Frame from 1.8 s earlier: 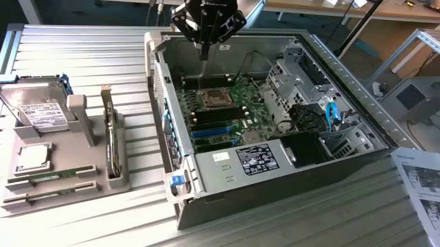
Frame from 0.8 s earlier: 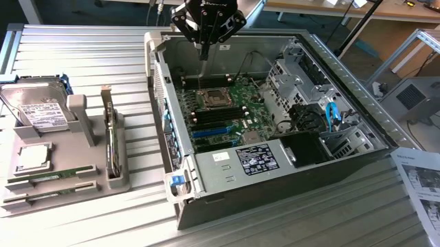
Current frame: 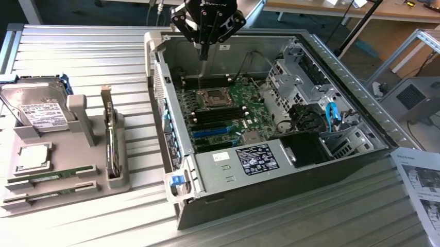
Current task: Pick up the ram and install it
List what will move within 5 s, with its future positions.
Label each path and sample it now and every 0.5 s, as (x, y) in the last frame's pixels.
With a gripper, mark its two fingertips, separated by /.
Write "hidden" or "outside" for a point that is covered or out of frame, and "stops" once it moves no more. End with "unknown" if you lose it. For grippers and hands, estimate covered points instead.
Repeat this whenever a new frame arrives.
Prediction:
gripper: (202, 58)/(201, 58) (199, 59)/(198, 59) (195, 59)/(195, 59) (192, 60)/(191, 60) (189, 60)/(188, 60) (184, 61)/(183, 61) (178, 62)/(178, 62) (169, 63)/(169, 63) (157, 64)/(157, 64) (150, 65)/(150, 65) (145, 66)/(144, 66)

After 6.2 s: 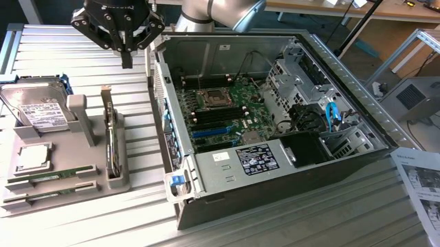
gripper: (129, 68)/(128, 68) (121, 69)/(121, 69) (113, 69)/(112, 69) (102, 70)/(102, 70) (92, 71)/(92, 71) (82, 72)/(82, 72) (65, 74)/(65, 74) (49, 75)/(49, 75) (45, 76)/(44, 76) stops

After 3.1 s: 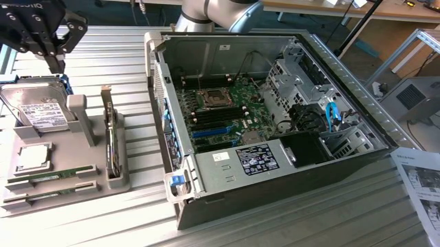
gripper: (61, 74)/(61, 74) (47, 75)/(46, 75) (45, 76)/(44, 76) (45, 76)/(44, 76) (44, 78)/(44, 78) (44, 82)/(44, 82) (43, 88)/(43, 88) (43, 91)/(42, 91) (42, 95)/(42, 95) (42, 99)/(42, 99) (42, 101)/(41, 101)

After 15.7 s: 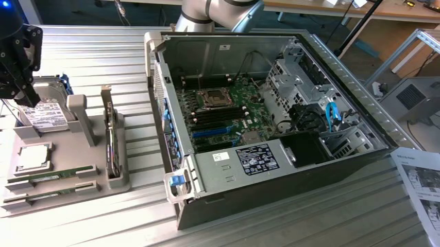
gripper: (33, 108)/(33, 108) (33, 108)/(33, 109) (33, 109)/(33, 109) (33, 109)/(33, 109) (33, 109)/(33, 109) (33, 109)/(33, 110) (32, 113)/(32, 113) (32, 114)/(32, 114) (32, 113)/(32, 114) (33, 110)/(31, 118) (33, 111)/(32, 119)

